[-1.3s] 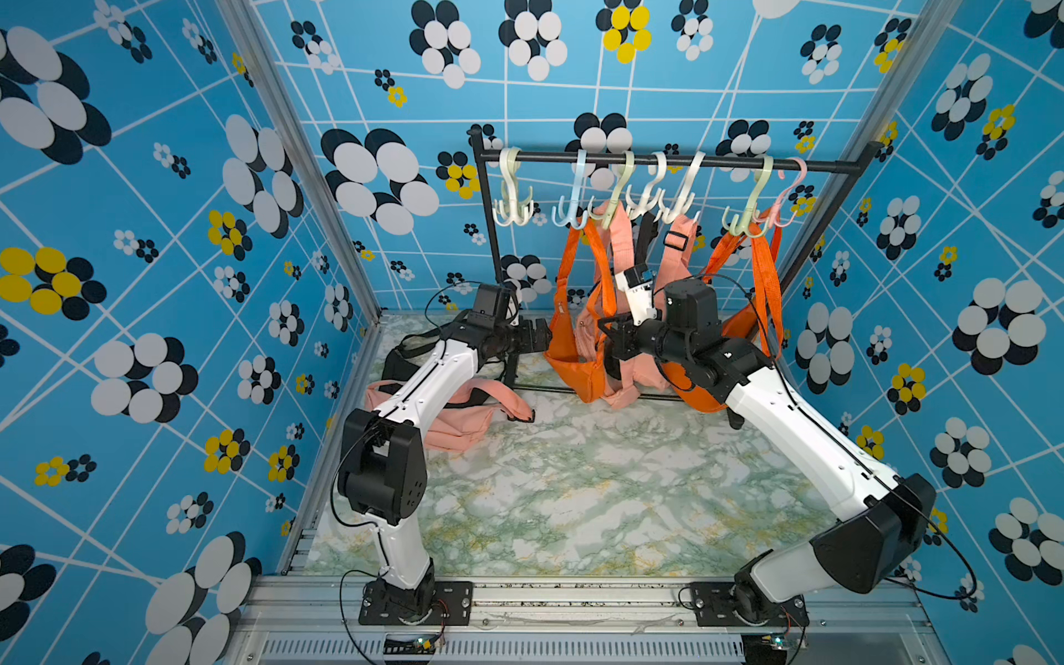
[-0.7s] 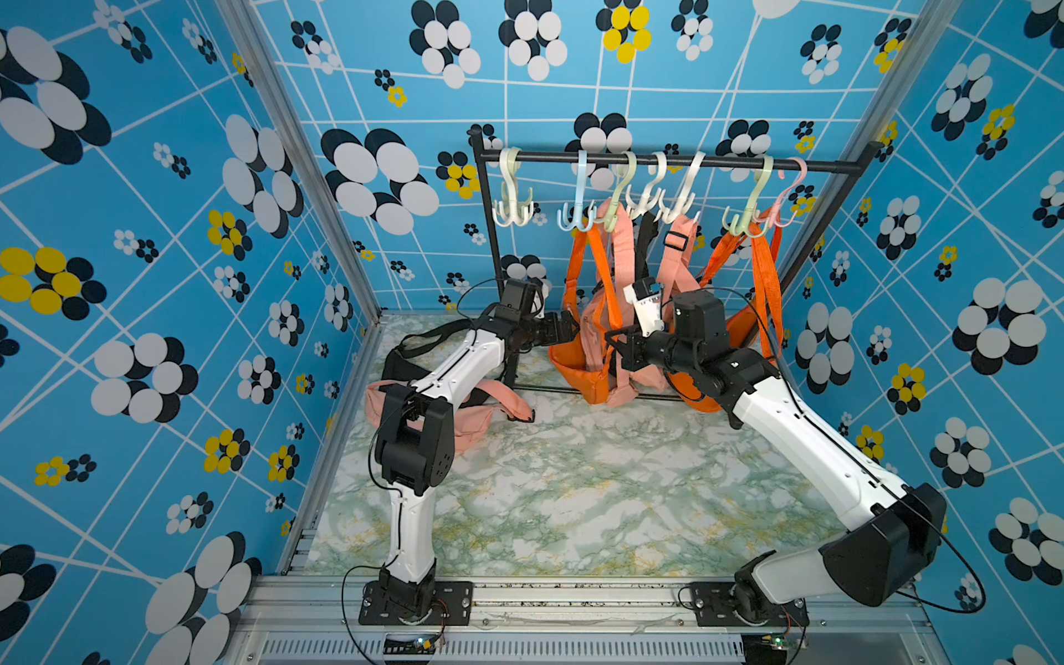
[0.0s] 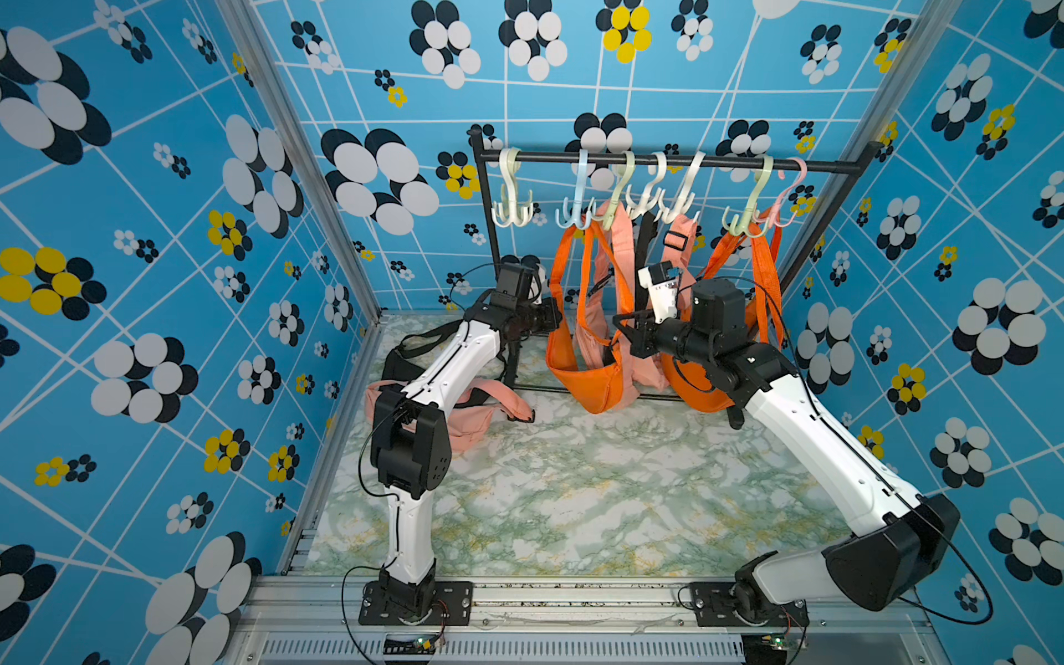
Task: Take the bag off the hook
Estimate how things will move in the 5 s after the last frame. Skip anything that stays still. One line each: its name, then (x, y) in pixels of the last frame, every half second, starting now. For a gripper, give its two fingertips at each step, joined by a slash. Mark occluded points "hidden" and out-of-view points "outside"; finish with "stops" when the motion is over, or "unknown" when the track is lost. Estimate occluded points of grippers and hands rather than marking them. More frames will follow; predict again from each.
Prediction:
orange crescent bag: (587, 346) (569, 351) (550, 357) (532, 362) (554, 348) (577, 333) (592, 324) (598, 323) (604, 323) (604, 331) (610, 332)
robot's left gripper: (560, 317)/(562, 316) (527, 297)/(529, 296) (493, 310)/(495, 309) (491, 313)/(493, 312) (500, 312)/(502, 311) (549, 301)/(551, 300) (557, 272)/(559, 272) (569, 272)/(571, 272) (575, 278)/(577, 278) (579, 300)/(581, 299) (588, 297)/(591, 296)
robot's right gripper: (614, 320)/(614, 320) (594, 288)/(601, 286) (578, 285)/(602, 280) (550, 287)/(572, 283) (571, 264)/(572, 264) (590, 226)/(591, 226) (605, 201)/(606, 201) (604, 220)/(605, 220) (628, 222)/(629, 222) (632, 241)/(633, 241) (647, 242)/(648, 242)

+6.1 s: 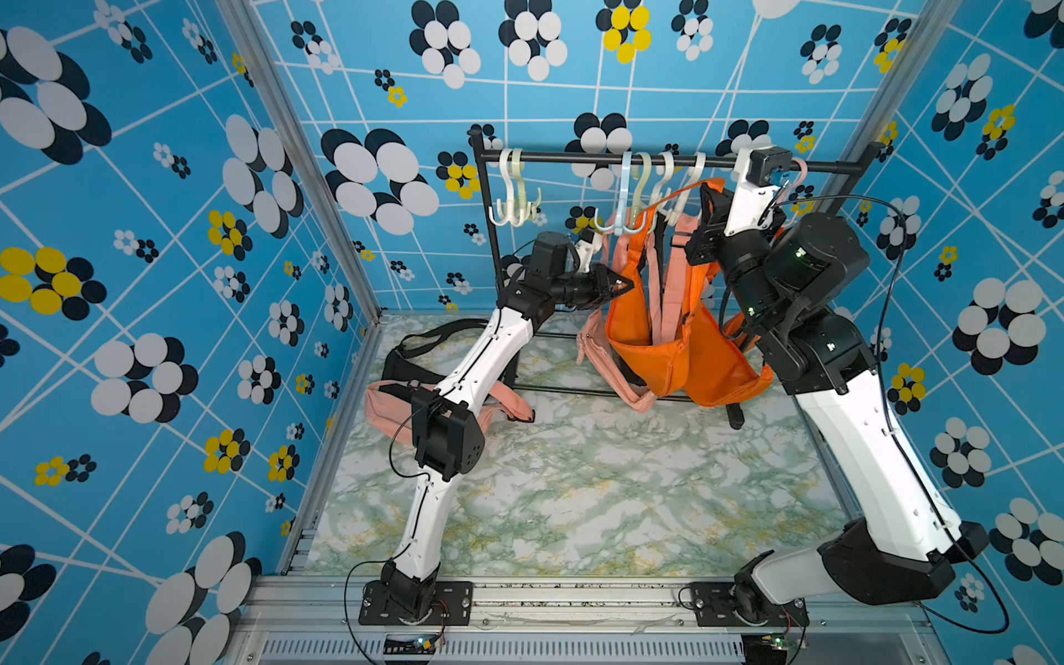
orange crescent bag: (655, 319) (678, 323) (683, 323) (663, 329) (544, 377) (447, 429) (439, 487) (429, 471) stops
light blue hook: (620, 199) (645, 199) (604, 190) stops
robot's left gripper: (630, 286)/(634, 284) (636, 291)/(640, 289) (639, 288)/(642, 286) (610, 289)/(614, 288) (478, 331)/(483, 329) (386, 428)/(390, 425) (375, 462)/(377, 459) (373, 438)/(375, 435) (359, 429)/(372, 412) (364, 415)/(386, 390) (460, 346)/(493, 338)
robot's right gripper: (703, 186)/(705, 186) (750, 168)/(751, 168) (701, 197)/(703, 197) (688, 218)/(689, 218) (578, 276)/(578, 275) (485, 344)/(486, 344) (474, 377)/(474, 377) (476, 364)/(483, 361) (497, 365)/(517, 359) (535, 342)/(557, 335) (602, 325)/(627, 319)

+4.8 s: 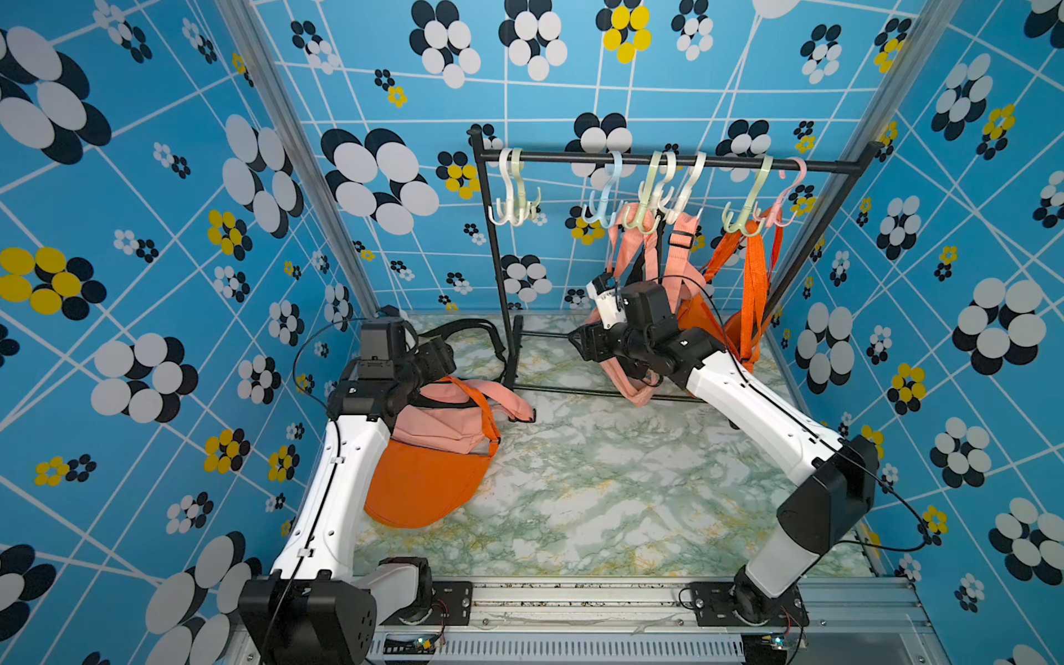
pink waist bag: (622, 326) (622, 326) (628, 326) (629, 326) (617, 326) (583, 324) (565, 323) (562, 318) (633, 338) (608, 339) (627, 352)
black crescent bag: (633, 309) (633, 309) (633, 309) (633, 309) (631, 312) (621, 321) (619, 322) (622, 321) (651, 325) (632, 323) (643, 332)
robot's left gripper: (421, 364)/(451, 350) (514, 343)/(553, 341) (567, 342)/(602, 341) (581, 350)/(608, 346) (585, 343)/(586, 343) (539, 320)/(539, 320) (505, 327)/(505, 327) (498, 328)/(503, 326) (518, 323)/(551, 311) (554, 293)/(587, 286) (591, 276)/(623, 273)
robot's right gripper: (570, 336)/(594, 328) (632, 329)/(655, 327) (662, 326)/(673, 326) (664, 327)/(675, 327) (655, 320)/(669, 320) (625, 280)/(651, 282) (620, 255)/(634, 257) (641, 245)/(642, 245) (643, 248)/(643, 248) (639, 256)/(640, 256) (650, 265)/(650, 265)

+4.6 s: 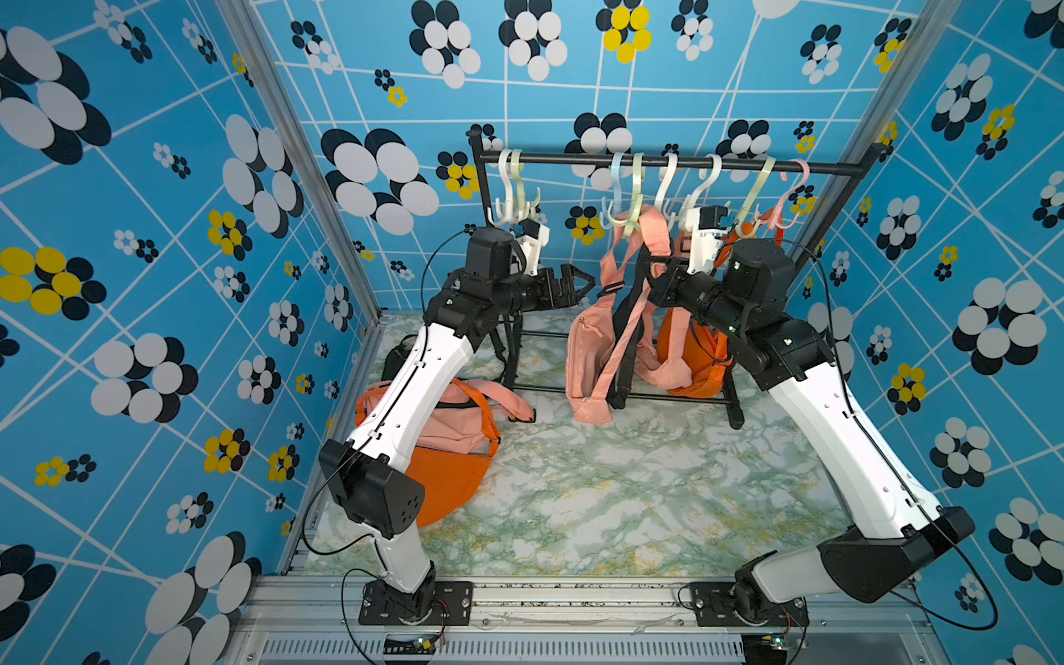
pink waist bag: (604, 339) (633, 356) (616, 344) (598, 319) (605, 324) (605, 324) (605, 324) (605, 324) (595, 331) (555, 341) (545, 340)
black crescent bag: (628, 323) (647, 334) (638, 326) (628, 309) (633, 314) (633, 314) (633, 314) (633, 314) (630, 319) (616, 330) (614, 331)
light blue hook: (614, 196) (612, 203) (608, 202) (602, 201) (597, 201) (597, 201) (597, 201) (596, 201) (582, 201) (553, 200) (536, 199)
pale green hook: (632, 199) (638, 204) (633, 203) (625, 201) (627, 201) (627, 201) (627, 201) (627, 201) (620, 199) (584, 199) (566, 199)
robot's left gripper: (562, 288)/(594, 281) (598, 275)/(631, 272) (604, 268)/(636, 267) (613, 275)/(644, 273) (634, 289)/(638, 289) (593, 269)/(595, 269) (591, 288)/(617, 285) (622, 297)/(628, 296) (591, 289)/(591, 289) (550, 268)/(550, 268) (529, 270)/(529, 270)
robot's right gripper: (640, 260)/(641, 260) (652, 264)/(652, 265) (647, 264)/(660, 266) (649, 266)/(655, 267) (651, 266)/(656, 267) (650, 266)/(655, 267) (647, 266)/(653, 267) (652, 266)/(658, 267) (648, 266)/(654, 267) (602, 260)/(613, 262) (573, 268)/(598, 268)

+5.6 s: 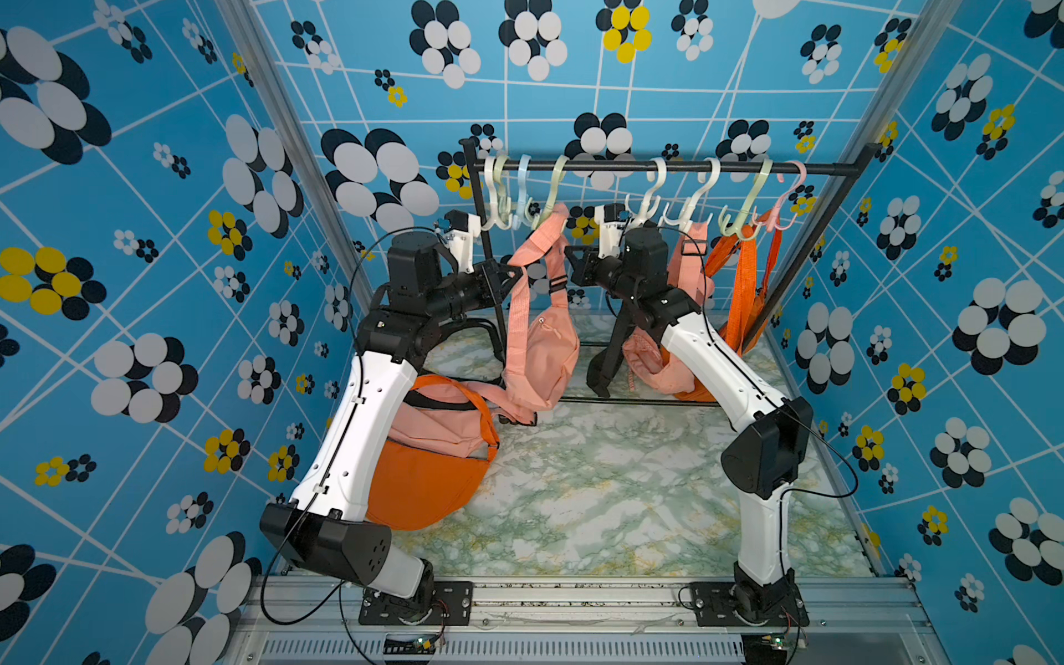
pink waist bag: (542, 337) (556, 327) (571, 317) (579, 316) (563, 348) (547, 381) (555, 413) (572, 434) (572, 438) stops
pale green hook: (549, 198) (559, 197) (569, 197) (577, 196) stops
robot's left gripper: (520, 271)/(521, 271) (516, 272)/(516, 272) (553, 251)/(553, 251) (563, 244)/(563, 244) (535, 267)/(535, 267) (495, 298)/(495, 298) (505, 344)/(505, 344) (516, 352)/(516, 352) (522, 378)/(522, 378) (502, 394)/(503, 394) (468, 394)/(492, 382)
robot's right gripper: (566, 249)/(567, 249) (581, 243)/(581, 243) (599, 220)/(600, 220) (616, 206)/(616, 206) (633, 236)/(634, 236) (603, 299)/(603, 299) (618, 340)/(618, 340) (612, 386)/(613, 386) (603, 428)/(604, 428) (586, 442)/(589, 442) (590, 438)/(613, 432)

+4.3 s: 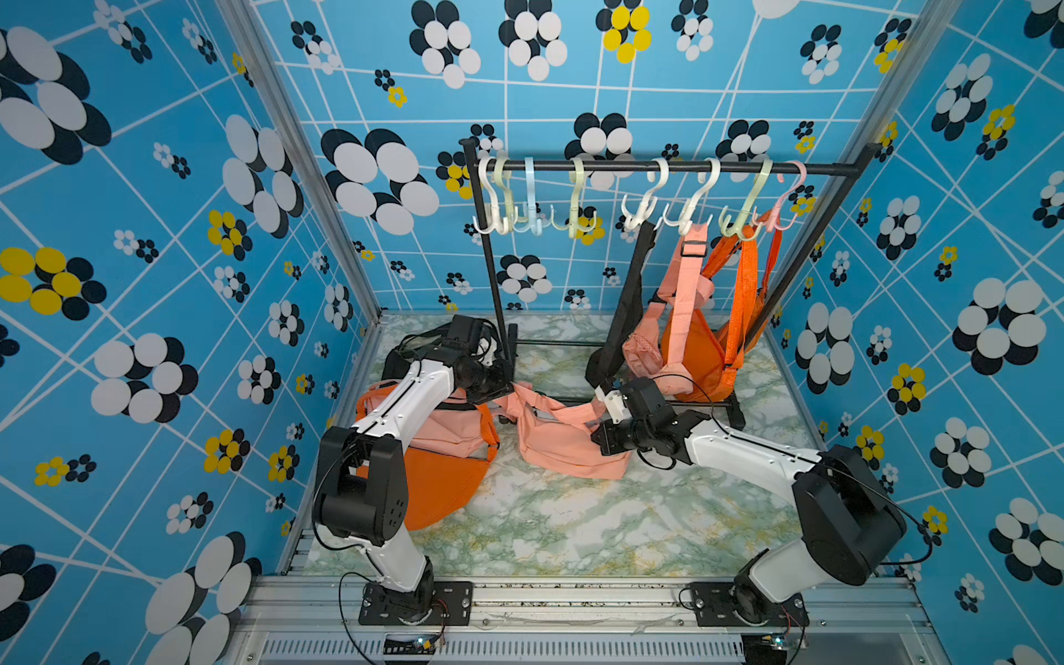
black crescent bag: (619, 326) (619, 327) (619, 328) (624, 327) (630, 326) (621, 324) (616, 321) (581, 332) (559, 339) stops
pale green hook: (577, 199) (577, 199) (577, 199) (577, 199) (577, 199) (577, 199) (577, 199) (574, 199) (569, 199) (564, 199) (555, 199)
white hook: (645, 196) (645, 196) (645, 196) (645, 196) (645, 196) (645, 196) (645, 196) (620, 198) (599, 199) (590, 198) (583, 198)
robot's left gripper: (512, 389)/(512, 389) (481, 393)/(490, 389) (457, 370)/(495, 355) (566, 337)/(605, 340) (597, 334)/(633, 339) (599, 336)/(624, 340) (623, 329)/(623, 329) (570, 306)/(571, 306) (539, 291)/(540, 291) (535, 288)/(536, 288) (524, 280)/(524, 279)
robot's right gripper: (593, 438)/(593, 438) (580, 460)/(599, 456) (616, 389)/(646, 381) (644, 374)/(650, 373) (637, 383)/(642, 383) (639, 383)/(639, 384) (641, 382)/(642, 382) (624, 325)/(638, 325) (599, 273)/(622, 272) (587, 265)/(604, 266) (593, 265)/(594, 265)

